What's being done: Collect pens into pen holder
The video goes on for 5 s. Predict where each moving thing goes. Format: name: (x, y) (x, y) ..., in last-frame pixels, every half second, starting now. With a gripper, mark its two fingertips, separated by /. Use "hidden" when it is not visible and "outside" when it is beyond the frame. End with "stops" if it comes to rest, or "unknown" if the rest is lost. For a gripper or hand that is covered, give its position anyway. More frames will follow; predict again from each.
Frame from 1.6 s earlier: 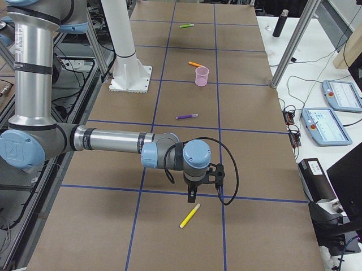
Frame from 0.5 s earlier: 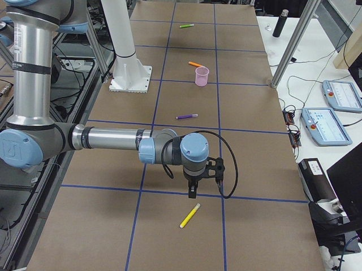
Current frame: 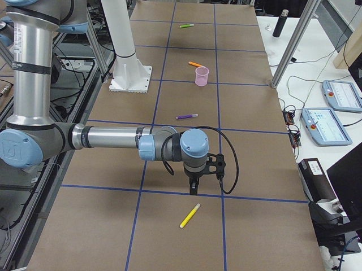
robot's left gripper: outside/(204, 1) (198, 5)/(201, 10) (193, 15)/(196, 20) (190, 22)/(193, 27) (189, 24)/(191, 29) stops

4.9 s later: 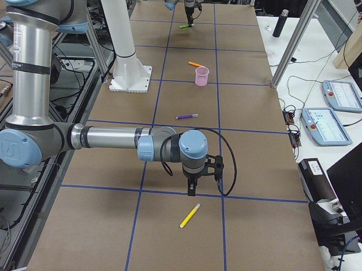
green pen: (187, 26) (188, 26) (190, 25) (202, 26) (214, 27) (225, 28) (225, 33) (225, 38) stops
robot's left gripper: (188, 26)/(189, 28) (188, 27)/(188, 28) (193, 26)/(193, 27) (210, 24)/(210, 24) (228, 18)/(228, 19) (229, 27)/(229, 28) (230, 31)/(230, 32) (229, 37)/(229, 38) stops
robot's right gripper: (194, 170)/(192, 191) (194, 171)/(192, 191) (195, 170)/(194, 191) (194, 174)/(192, 194) (193, 184)/(196, 204) (193, 197)/(202, 215) (194, 198)/(206, 213) (192, 197)/(204, 211) (192, 202)/(202, 213) (193, 203)/(201, 213) (193, 205)/(200, 213)

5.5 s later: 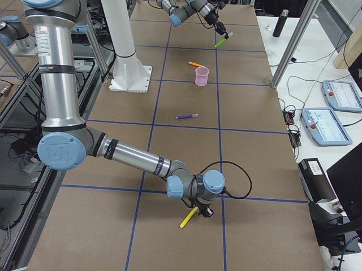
green pen: (224, 40) (224, 40) (224, 40) (224, 40) (223, 40) (220, 44) (210, 54) (207, 61) (207, 67) hidden hidden
yellow pen: (190, 216) (190, 216) (190, 216) (190, 216) (193, 213) (200, 197) (209, 169) (214, 150) (218, 134) (220, 117) (220, 100)
robot's left gripper: (228, 39)/(228, 40) (228, 39)/(228, 40) (228, 39)/(227, 40) (228, 39)/(227, 40) (228, 39)/(227, 40) (226, 40)/(225, 41) (214, 52)/(213, 53) (211, 63)/(211, 64) (211, 67)/(210, 67) (209, 64)/(207, 68) (207, 57)/(203, 61)
robot's right gripper: (192, 205)/(199, 213) (192, 206)/(199, 213) (193, 208)/(198, 214) (193, 209)/(197, 214) (195, 209)/(197, 212) (205, 194)/(207, 197) (215, 167)/(217, 170) (222, 142)/(223, 145) (226, 128)/(227, 131) (228, 114)/(230, 117) (231, 96)/(232, 98)

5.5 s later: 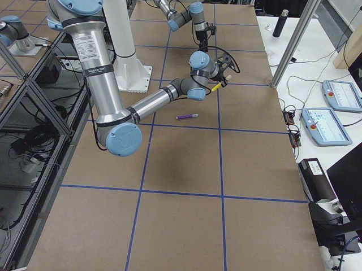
yellow pen: (221, 84) (218, 79) (215, 75) (215, 75) (215, 74) (214, 68) (212, 63) (210, 62) (207, 66) (203, 70) (202, 73)
orange pen: hidden hidden hidden hidden hidden hidden hidden (211, 48) (211, 46) (212, 44) (216, 38)
robot's left gripper: (206, 54)/(204, 59) (202, 61)/(200, 67) (200, 65)/(198, 70) (199, 67)/(198, 69) (200, 66)/(199, 67) (207, 58)/(206, 59) (211, 53)/(211, 53) (214, 50)/(214, 51) (214, 49)/(214, 50) (215, 48)/(214, 48) (219, 38)/(219, 38)
robot's right gripper: (225, 80)/(226, 82) (220, 72)/(221, 74) (218, 70)/(220, 73) (218, 71)/(219, 73) (218, 69)/(219, 72) (218, 63)/(219, 65) (218, 57)/(219, 59) (211, 57)/(212, 59) (207, 62)/(208, 64) (205, 59)/(209, 66) (204, 62)/(207, 74)

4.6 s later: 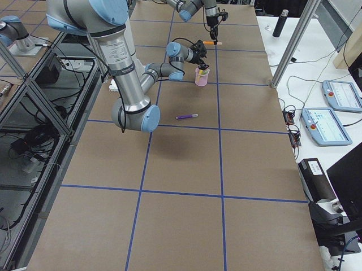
orange pen: (212, 43) (217, 35) (217, 36) (215, 40) (214, 43) (213, 46) (213, 47) (213, 48) (213, 48) (212, 48) hidden
purple pen: (187, 116) (187, 116) (187, 116) (187, 116) (187, 116) (187, 116) (187, 116) (187, 116) (188, 115) (188, 113) (192, 109)
robot's left gripper: (216, 45)/(215, 46) (221, 35)/(221, 36) (222, 35)/(222, 35) (220, 40)/(219, 40) (219, 45)/(218, 44) (218, 46)/(217, 46) (218, 47)/(217, 47) (218, 47)/(217, 47) (218, 47)/(217, 47) (217, 48)/(217, 47) (213, 53)/(212, 53)
robot's right gripper: (204, 57)/(208, 67) (204, 67)/(207, 78) (202, 88)/(202, 99) (197, 103)/(197, 113) (196, 109)/(196, 119) (193, 110)/(193, 119) (191, 113)/(192, 120) (191, 114)/(191, 119) (190, 114)/(190, 119) (190, 114)/(190, 116) (196, 107)/(196, 109)

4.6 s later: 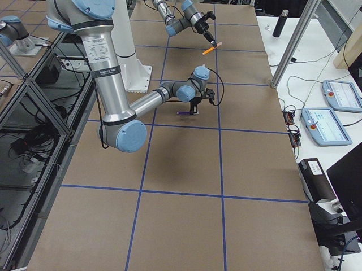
orange pen: (212, 49) hidden hidden hidden hidden hidden hidden hidden (201, 76) stops
purple pen: (188, 113) (193, 107) (198, 101) (199, 99) (200, 97) (201, 94) (204, 86) (208, 73) (210, 65) (208, 66) (206, 67)
robot's left gripper: (216, 48)/(216, 48) (213, 56)/(212, 56) (213, 59)/(213, 59) (214, 62)/(213, 62) (213, 67)/(212, 67) (211, 69)/(210, 69) (211, 64)/(207, 64) (220, 58)/(217, 59) (228, 38)/(229, 38) (231, 30)/(231, 30) (230, 30)/(230, 31)
robot's right gripper: (191, 112)/(191, 114) (198, 105)/(198, 107) (201, 100)/(201, 102) (202, 98)/(202, 100) (203, 97)/(203, 99) (203, 95)/(203, 98) (209, 84)/(210, 86) (214, 69)/(215, 71) (211, 60)/(212, 62) (208, 60)/(209, 62) (207, 62)/(208, 64)

